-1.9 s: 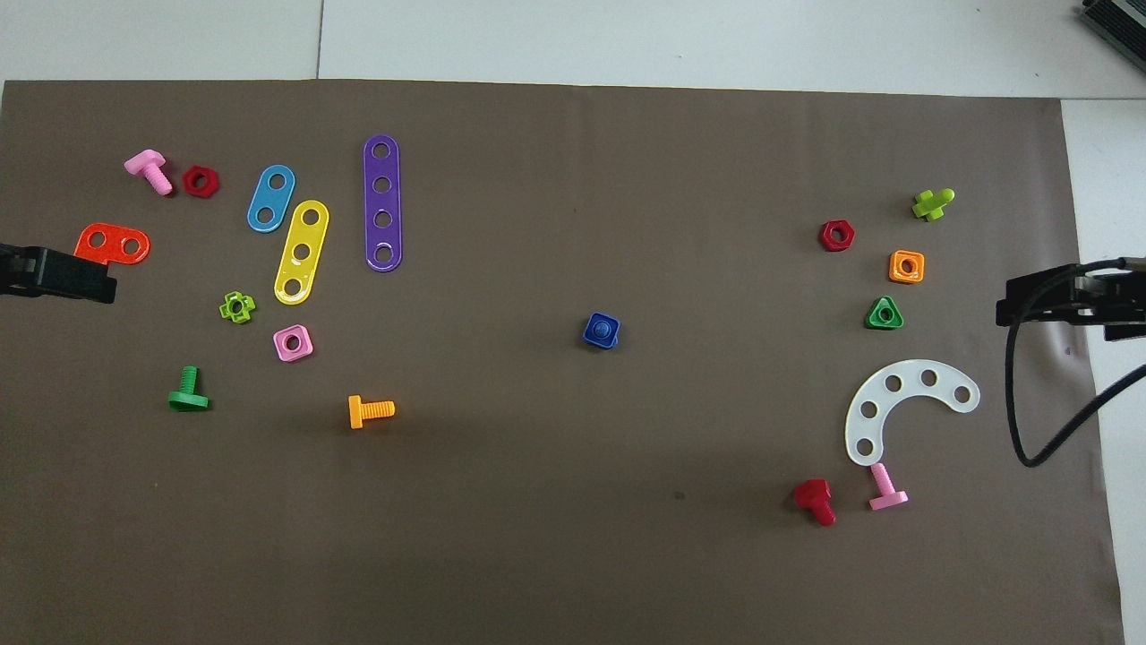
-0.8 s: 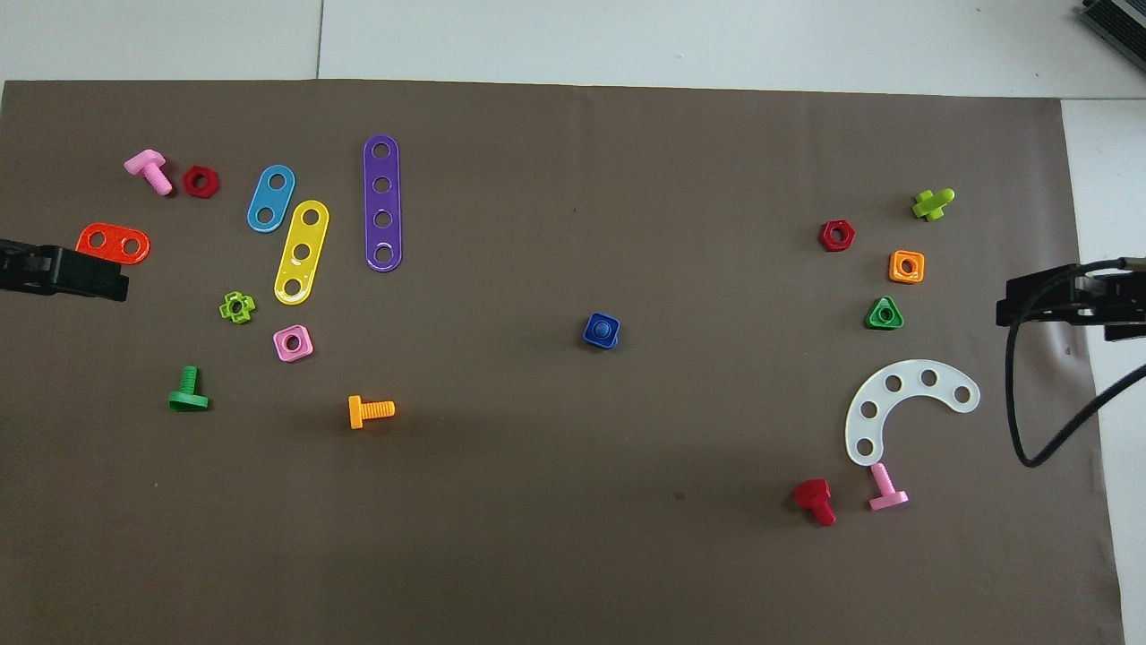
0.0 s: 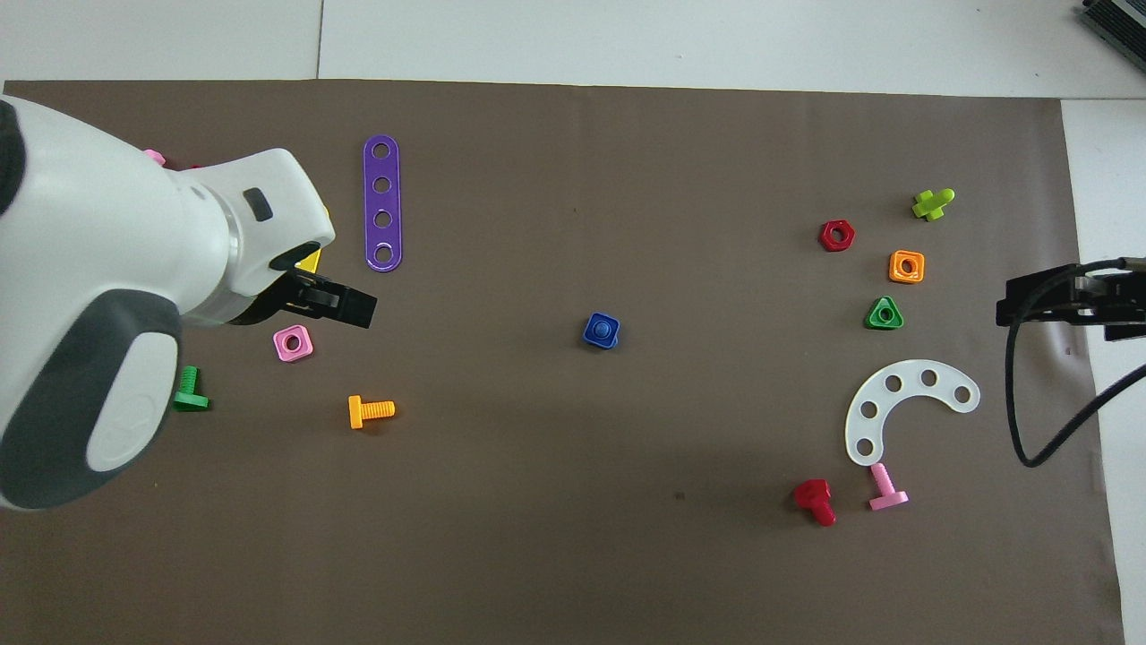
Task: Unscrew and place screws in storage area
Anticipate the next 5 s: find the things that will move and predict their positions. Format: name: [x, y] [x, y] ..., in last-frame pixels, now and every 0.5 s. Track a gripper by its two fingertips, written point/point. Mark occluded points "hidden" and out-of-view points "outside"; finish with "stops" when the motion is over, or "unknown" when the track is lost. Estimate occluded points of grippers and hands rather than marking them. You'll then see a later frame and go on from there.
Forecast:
blue square nut: [602, 330] [602, 330] [602, 330] hidden hidden hidden hidden hidden hidden [497, 323] [397, 319]
robot's left gripper: [394, 307]/[309, 282] [522, 308]/[448, 285] [597, 330]/[533, 307] [622, 323]/[562, 303] [622, 330]/[568, 311] [616, 331]/[573, 316] [612, 332]/[583, 322] [611, 332]/[581, 322] [592, 327]/[560, 316] [481, 315]/[449, 310] [411, 316]/[381, 315]
robot's right gripper: [1109, 326]/[1006, 313] [1109, 326]/[1006, 313] [1109, 326]/[1006, 313] [1109, 326]/[1006, 313] [1109, 326]/[1006, 313] [1109, 326]/[1006, 313] [1109, 326]/[1006, 313] [1109, 326]/[1006, 313] [1110, 326]/[1007, 313] [981, 295]/[886, 286] [700, 289]/[625, 286]

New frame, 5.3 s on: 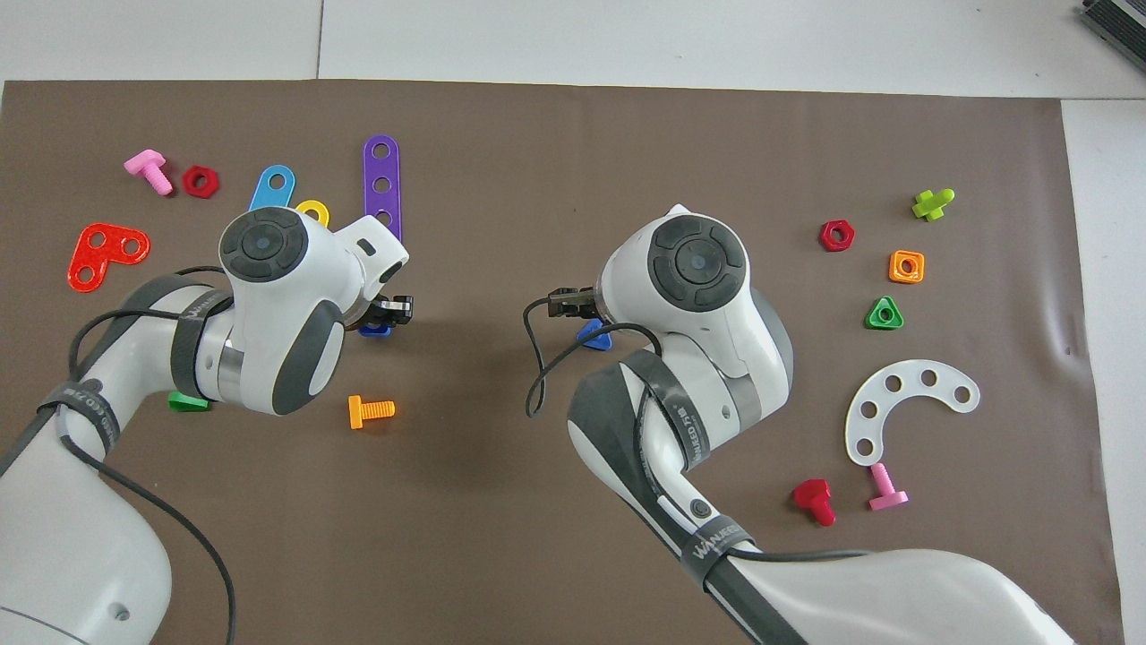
blue triangle-head screw: [595, 333] hidden hidden hidden hidden hidden [847, 267] [845, 300] [825, 313] stops
robot's left gripper: [388, 316]/[357, 315] [389, 315]/[325, 311] [290, 297]/[217, 288] [149, 289]/[55, 279] [82, 271]/outside [93, 285]/outside stops
robot's right gripper: [642, 306]/[575, 308] [626, 329]/[566, 336] [614, 334]/[588, 338] [606, 325]/[583, 329] [605, 327]/[591, 330] [659, 292]/[645, 294] [858, 261]/[844, 263] [852, 295]/[839, 297] [834, 307]/[819, 309] [873, 277]/[815, 284] [964, 235]/[883, 236]

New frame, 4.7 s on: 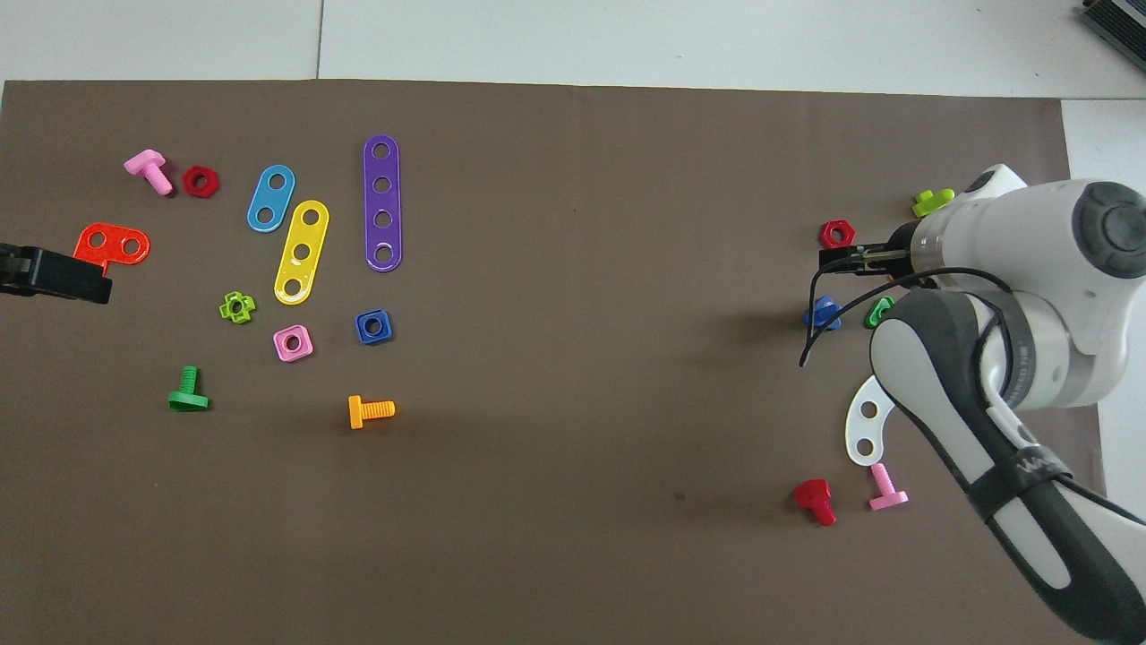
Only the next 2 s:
robot's right gripper: [897, 259]/[829, 260] [997, 237]/[910, 237] [1097, 279]/[993, 274] [1089, 284]/[987, 279] [1073, 286]/[972, 282]

